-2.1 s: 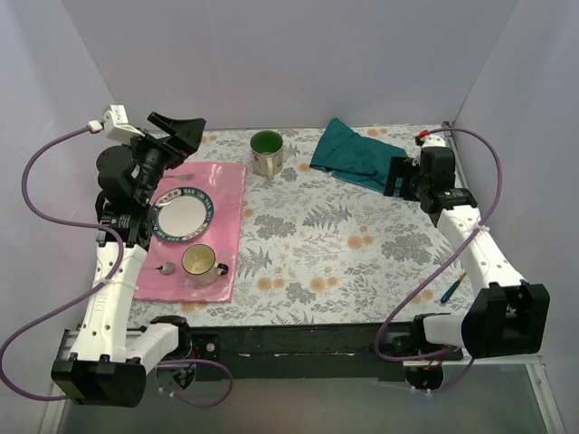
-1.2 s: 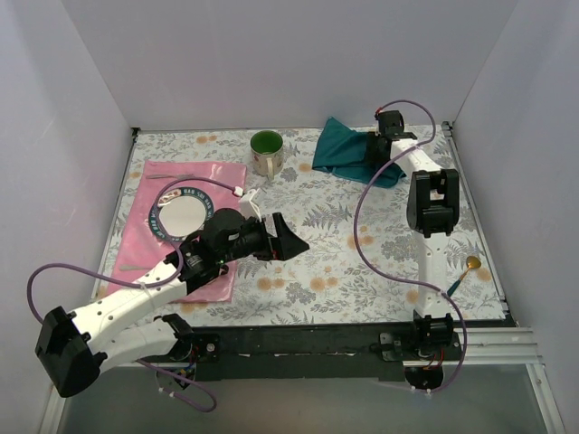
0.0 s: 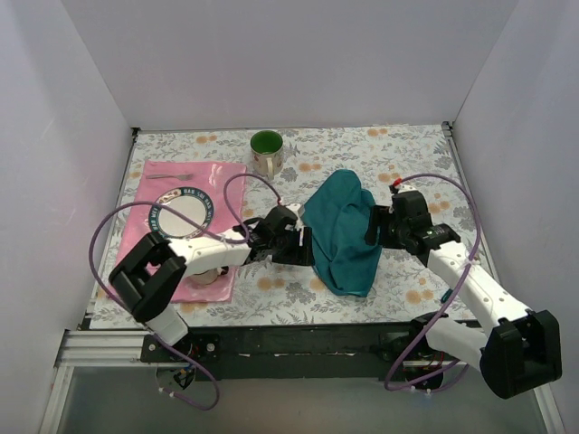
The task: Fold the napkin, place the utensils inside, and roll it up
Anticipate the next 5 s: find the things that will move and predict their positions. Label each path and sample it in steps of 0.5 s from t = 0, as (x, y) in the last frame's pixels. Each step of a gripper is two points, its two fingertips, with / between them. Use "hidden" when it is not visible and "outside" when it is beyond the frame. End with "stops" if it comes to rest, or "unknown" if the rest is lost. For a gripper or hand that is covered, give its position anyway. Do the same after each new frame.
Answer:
teal cloth napkin: (345, 232) (344, 232) (342, 233) (337, 235) (329, 239) (322, 242) (326, 242) (334, 242) (358, 248) (362, 236) (372, 227)
robot's left gripper: (296, 259)/(314, 261) (300, 243)/(319, 245) (311, 239)/(313, 239) (317, 182)/(319, 183) (319, 201)/(321, 201) (323, 206)/(325, 205) (273, 199)/(304, 204) (298, 236)/(322, 245) (333, 251)/(346, 260) (343, 250)/(351, 253) (323, 197)/(325, 198)
robot's right gripper: (366, 237)/(388, 240) (363, 270)/(377, 271) (349, 279)/(360, 280) (324, 251)/(343, 240) (307, 238)/(326, 225) (304, 228)/(308, 226) (330, 234)/(330, 234) (359, 221)/(359, 221) (379, 203)/(379, 203) (382, 192)/(382, 192) (415, 188)/(415, 188)

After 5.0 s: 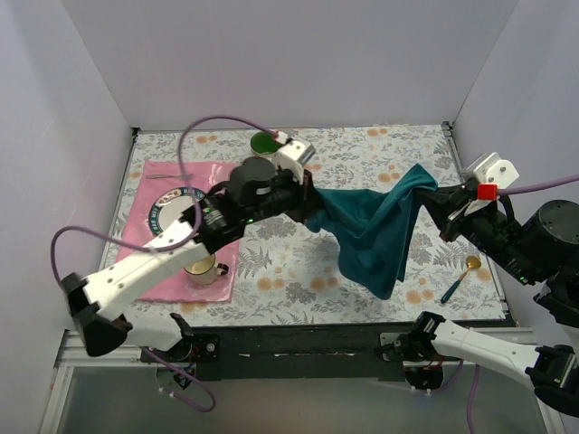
teal cloth napkin: (373, 226) (352, 245) (346, 247) (353, 242) (353, 242) (353, 242) (353, 239) (353, 238) (350, 240) (342, 243) (339, 243)
robot's left gripper: (327, 200)/(329, 201) (289, 192)/(290, 194) (312, 180)/(315, 180) (295, 188)/(323, 191) (272, 232)/(294, 231) (273, 228)/(292, 225) (278, 236)/(295, 234) (284, 235)/(302, 233) (286, 237)/(288, 237) (258, 245)/(277, 241) (294, 238)/(300, 237)
robot's right gripper: (414, 187)/(414, 187) (441, 206)/(441, 206) (409, 201)/(409, 201) (403, 201)/(428, 198) (338, 201)/(359, 197) (330, 199)/(339, 196) (344, 151)/(345, 150) (346, 176)/(364, 169) (349, 215)/(359, 212) (354, 233)/(375, 231) (377, 224)/(394, 227)

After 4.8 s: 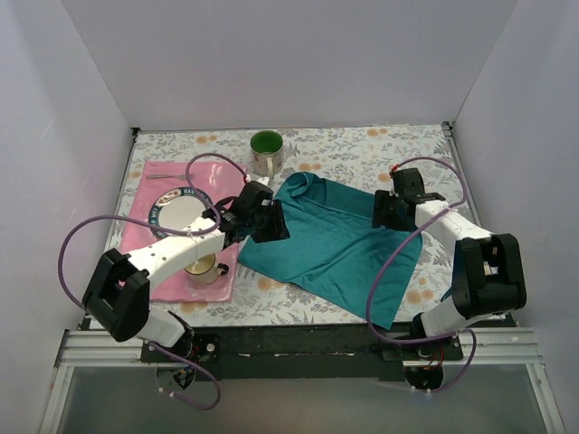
robot's left gripper: (278, 237)/(289, 235) (307, 251)/(311, 251) (302, 258)/(305, 257) (300, 258)/(302, 258) (296, 241)/(305, 240) (282, 242)/(290, 240) (278, 247)/(289, 244) (278, 251)/(289, 247) (280, 251)/(293, 247) (293, 237)/(311, 232) (297, 248)/(314, 244)
robot's right gripper: (375, 225)/(394, 227) (376, 218)/(389, 220) (385, 208)/(385, 208) (391, 155)/(396, 158) (350, 176)/(364, 178) (303, 214)/(308, 212) (301, 212)/(305, 210) (306, 205)/(306, 205) (320, 155)/(322, 154) (336, 161)/(354, 155) (331, 186)/(341, 184)

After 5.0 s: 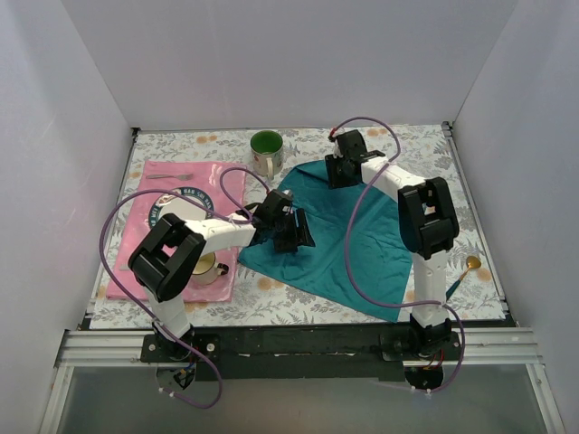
robot's left gripper: (297, 249)/(314, 244) (299, 249)/(316, 244) (306, 230)/(324, 225) (308, 225)/(326, 220) (305, 222)/(323, 218) (303, 221)/(323, 218) (300, 219)/(317, 216) (290, 242)/(307, 239) (286, 245)/(304, 242) (309, 209)/(327, 206) (312, 210)/(330, 206)
robot's right gripper: (330, 187)/(340, 185) (322, 167)/(333, 166) (337, 165)/(354, 165) (364, 234)/(379, 235) (388, 247)/(403, 252) (386, 240)/(403, 244) (381, 219)/(398, 222) (390, 209)/(407, 213) (397, 202)/(413, 206) (374, 226)/(392, 227) (379, 259)/(391, 261)

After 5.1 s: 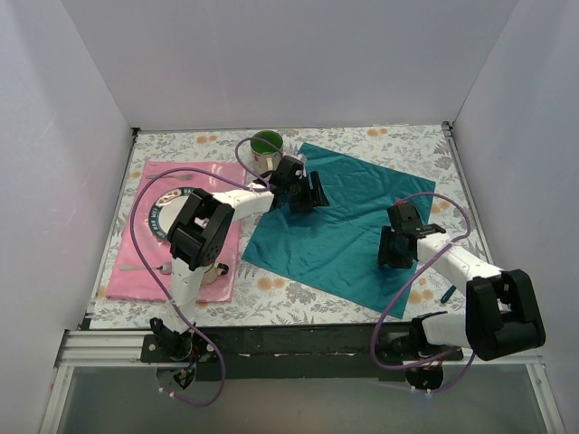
teal cloth napkin: (343, 226) (343, 226) (343, 226) (343, 226) (343, 226) (343, 226) (344, 226) (354, 225) (367, 220) (371, 219) (375, 217)
robot's left gripper: (312, 209)/(329, 205) (309, 200)/(329, 196) (210, 181)/(242, 165) (173, 206)/(203, 185) (177, 211)/(207, 190) (178, 213)/(208, 193) (180, 211)/(210, 192) (200, 209)/(230, 192) (227, 204)/(257, 191) (248, 196)/(278, 185) (261, 201)/(290, 192)
robot's right gripper: (381, 263)/(393, 265) (369, 248)/(389, 249) (280, 248)/(292, 240) (239, 260)/(244, 256) (241, 258)/(245, 255) (241, 259)/(247, 254) (246, 253)/(246, 253) (308, 206)/(308, 206) (379, 191)/(379, 191) (398, 179)/(398, 179) (417, 181)/(417, 181)

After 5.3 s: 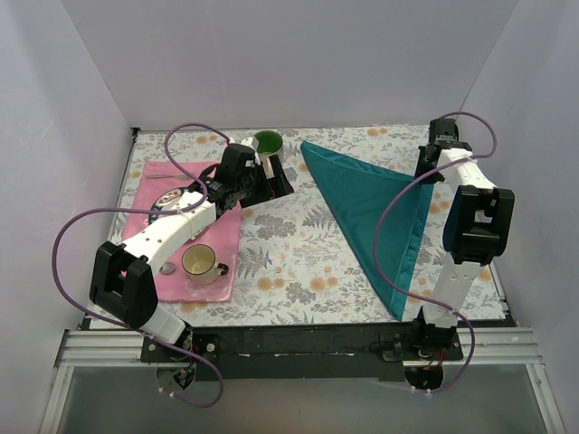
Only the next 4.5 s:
robot's left gripper: (265, 198)/(293, 190) (268, 198)/(296, 189) (269, 198)/(298, 189) (271, 197)/(299, 188) (272, 197)/(300, 188) (272, 198)/(300, 189) (288, 191)/(307, 184) (344, 176)/(351, 175) (330, 178)/(332, 178) (325, 171)/(328, 171)
robot's right gripper: (423, 182)/(423, 182) (428, 179)/(428, 179) (430, 182)/(430, 182) (432, 188)/(432, 188) (433, 184)/(433, 184) (432, 183)/(432, 183) (426, 177)/(440, 180) (375, 206)/(384, 207) (359, 231)/(362, 232) (366, 242)/(368, 243)

